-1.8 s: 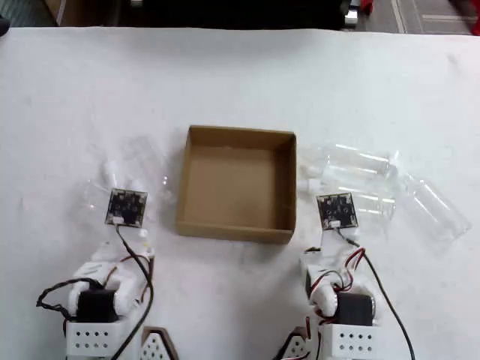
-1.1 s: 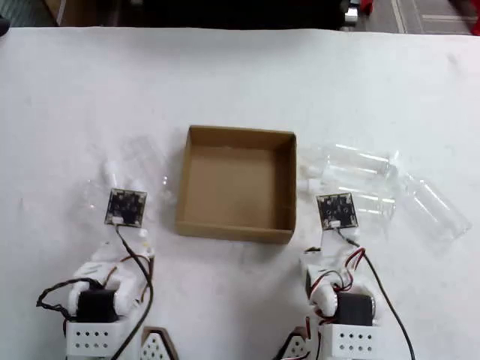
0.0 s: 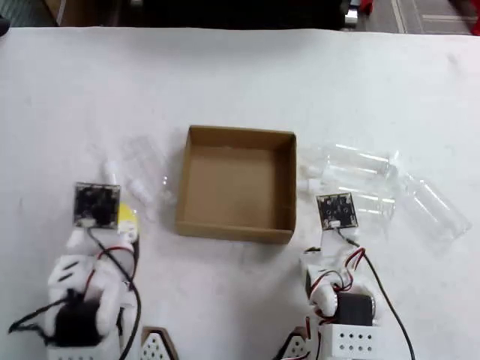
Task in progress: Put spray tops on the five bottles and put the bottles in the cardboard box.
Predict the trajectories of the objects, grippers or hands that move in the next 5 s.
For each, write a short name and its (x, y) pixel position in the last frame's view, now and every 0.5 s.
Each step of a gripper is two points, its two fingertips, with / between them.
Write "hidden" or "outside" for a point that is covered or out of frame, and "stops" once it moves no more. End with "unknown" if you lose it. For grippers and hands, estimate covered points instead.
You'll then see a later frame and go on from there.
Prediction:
left gripper: (111, 202)/(119, 202) (105, 199)/(111, 201) (101, 197)/(105, 200) (102, 187)/(106, 191) (101, 173)/(106, 175) (113, 176)/(119, 177) (140, 184)/(145, 185) (147, 183)/(152, 185) (147, 182)/(152, 184) (137, 147)/(143, 150) (145, 130)/(154, 133)
right gripper: (313, 247)/(320, 247) (314, 243)/(321, 243) (314, 239)/(321, 239) (324, 231)/(331, 232) (339, 222)/(346, 223) (338, 206)/(345, 208) (335, 166)/(341, 166) (315, 167)/(323, 166) (314, 173)/(323, 173) (321, 171)/(329, 172) (321, 170)/(329, 170)

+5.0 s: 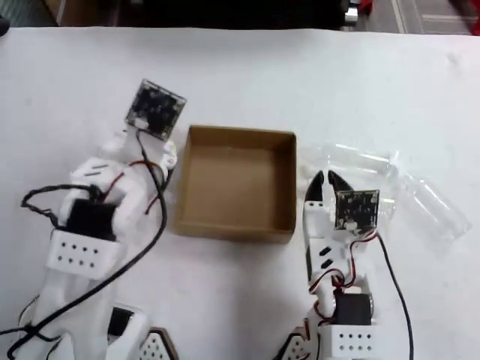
left gripper: (145, 130)/(154, 133) (144, 138)/(156, 141) (142, 146)/(159, 148) (140, 150)/(166, 150) (138, 155)/(173, 153) (135, 154)/(171, 147) (133, 152)/(168, 144) (133, 152)/(169, 144) (132, 149)/(168, 138) stops
right gripper: (321, 170)/(329, 170) (316, 169)/(325, 169) (313, 167)/(321, 166) (311, 159)/(320, 158) (310, 151)/(319, 150) (318, 148)/(327, 144) (322, 152)/(333, 144) (321, 155)/(333, 143) (317, 153)/(328, 139) (317, 158)/(326, 142) (318, 162)/(325, 145)

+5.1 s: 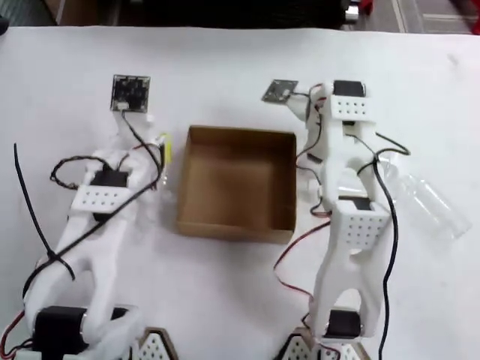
clear plastic bottle without top: (353, 160) (353, 160) (353, 159) (357, 154) (364, 146) (372, 137) (371, 134) (368, 133) (365, 132) (334, 145) (295, 158)
left gripper: (131, 147)/(167, 135) (131, 147)/(167, 135) (131, 147)/(167, 135) (131, 147)/(167, 135) (131, 147)/(167, 135) (131, 147)/(167, 135) (146, 147)/(183, 142) (165, 148)/(203, 151) (184, 148)/(223, 159) (204, 165)/(247, 190) (209, 168)/(252, 195)
right gripper: (318, 162)/(325, 146) (318, 161)/(325, 146) (317, 159)/(322, 147) (320, 149)/(326, 139) (328, 135)/(335, 125) (339, 117)/(348, 108) (346, 100)/(358, 94) (352, 84)/(367, 80) (358, 68)/(377, 67) (322, 93)/(336, 92) (273, 116)/(285, 114)

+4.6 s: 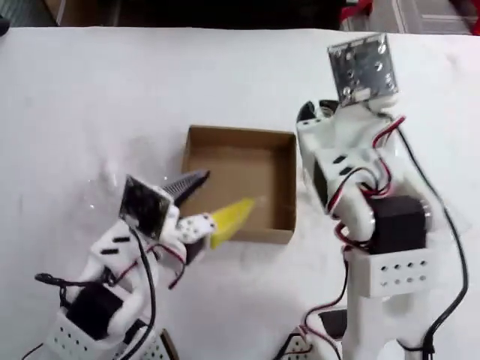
clear plastic bottle without top: (324, 150) (284, 161) (247, 170) (244, 151) (238, 132) (230, 134) (211, 140) (208, 143) (204, 149) (202, 151) (202, 152)
left gripper: (209, 171)/(253, 200) (208, 166)/(252, 193) (208, 162)/(251, 187) (208, 160)/(252, 185) (194, 159)/(241, 179) (102, 145)/(148, 135) (90, 140)/(134, 125) (87, 139)/(131, 124) (89, 142)/(132, 126) stops
right gripper: (309, 102)/(322, 101) (261, 121)/(272, 119) (216, 138)/(227, 135) (230, 121)/(241, 118) (234, 97)/(245, 95) (225, 96)/(235, 93) (203, 112)/(214, 107) (198, 119)/(209, 114) (193, 127)/(205, 122) (191, 132)/(203, 126) (193, 135)/(204, 130)

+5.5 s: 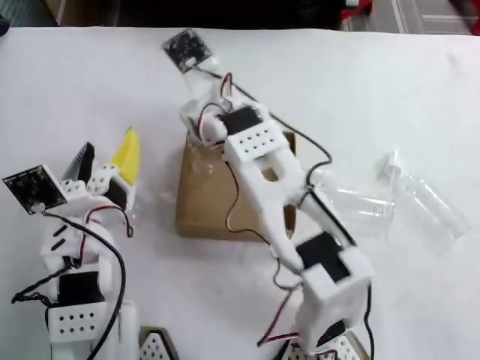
right gripper: (196, 131)/(207, 126) (201, 124)/(212, 118) (196, 141)/(207, 134) (196, 143)/(207, 137) (195, 142)/(206, 135) (195, 139)/(206, 133) (195, 137)/(206, 130) (199, 134)/(210, 128) (199, 134)/(210, 128) (199, 134)/(210, 128) (199, 140)/(218, 130)

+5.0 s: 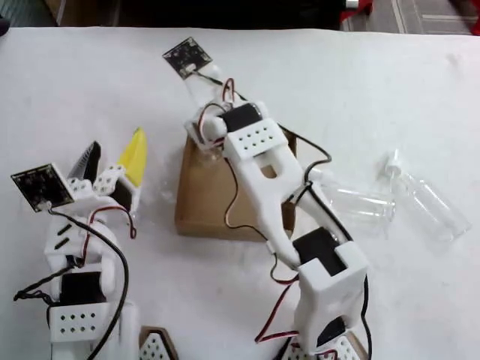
clear plastic bottle without top: (211, 152) (234, 184) (236, 191) (236, 191) (234, 188) (223, 184) (229, 181) (228, 181) (226, 157) (204, 156) (182, 171)
left gripper: (96, 140)/(140, 128) (96, 140)/(140, 128) (97, 140)/(142, 128) (97, 140)/(142, 128) (97, 140)/(142, 128) (97, 140)/(142, 128) (97, 140)/(142, 128) (107, 139)/(150, 130) (112, 139)/(157, 132) (126, 142)/(171, 138) (126, 142)/(172, 139)
right gripper: (199, 140)/(218, 130) (199, 124)/(217, 115) (255, 144)/(274, 137) (251, 201)/(270, 192) (244, 213)/(263, 204) (241, 220)/(257, 210) (245, 215)/(256, 209) (245, 215)/(256, 209) (244, 195)/(255, 189) (226, 197)/(238, 189) (209, 210)/(220, 200)

